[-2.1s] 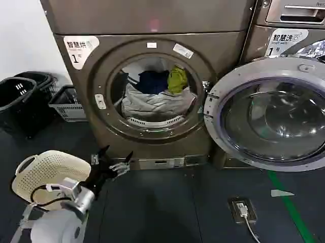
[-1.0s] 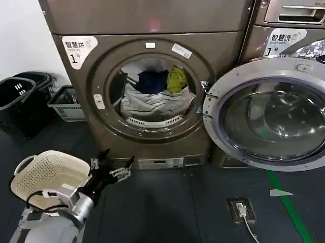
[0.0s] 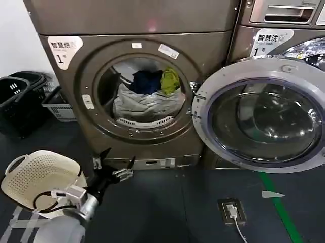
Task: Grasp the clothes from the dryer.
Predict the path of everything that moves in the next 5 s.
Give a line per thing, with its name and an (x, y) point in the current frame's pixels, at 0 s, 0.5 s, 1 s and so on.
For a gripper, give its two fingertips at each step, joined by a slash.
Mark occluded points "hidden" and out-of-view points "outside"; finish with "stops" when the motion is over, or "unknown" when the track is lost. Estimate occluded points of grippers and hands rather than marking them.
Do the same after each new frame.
grey garment: (148, 103) (142, 104) (137, 103) (133, 104) (133, 104) (133, 105) (133, 107) (132, 110) (132, 114) (131, 118) (130, 123)
black two-finger gripper: (111, 148)/(135, 156) (114, 149)/(138, 158) (112, 149)/(136, 158) (107, 147)/(132, 155) (102, 147)/(128, 154) (98, 146)/(125, 154) (94, 145)/(122, 151) (93, 144)/(121, 149) stops

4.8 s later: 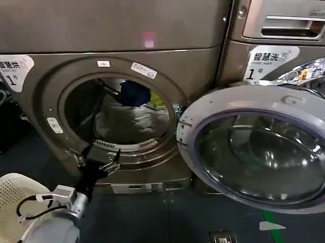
grey garment: (131, 121) (129, 126) (128, 131) (127, 135) (126, 139) (126, 142) stops
black two-finger gripper: (92, 143)/(120, 148) (92, 145)/(120, 150) (93, 145)/(121, 151) (92, 144)/(120, 150) (92, 143)/(120, 148) (93, 141)/(120, 147) (100, 130)/(123, 142) (117, 121)/(132, 138) (130, 121)/(140, 137) (133, 124)/(140, 141) (135, 126)/(141, 144)

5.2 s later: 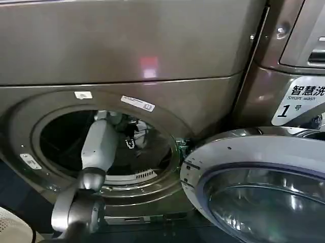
grey garment: (126, 143) (127, 144) (128, 144) (128, 144) (129, 144) (130, 144) (131, 142) (134, 138) (135, 134) (131, 139) (127, 144)
black two-finger gripper: (136, 128)/(141, 145) (136, 130)/(138, 148) (136, 132)/(136, 151) (135, 134)/(135, 150) (134, 139)/(134, 147) (132, 142)/(133, 145) (130, 138)/(131, 140) (126, 127)/(128, 130) (124, 121)/(127, 123) (117, 122)/(120, 123) (110, 122)/(114, 123)

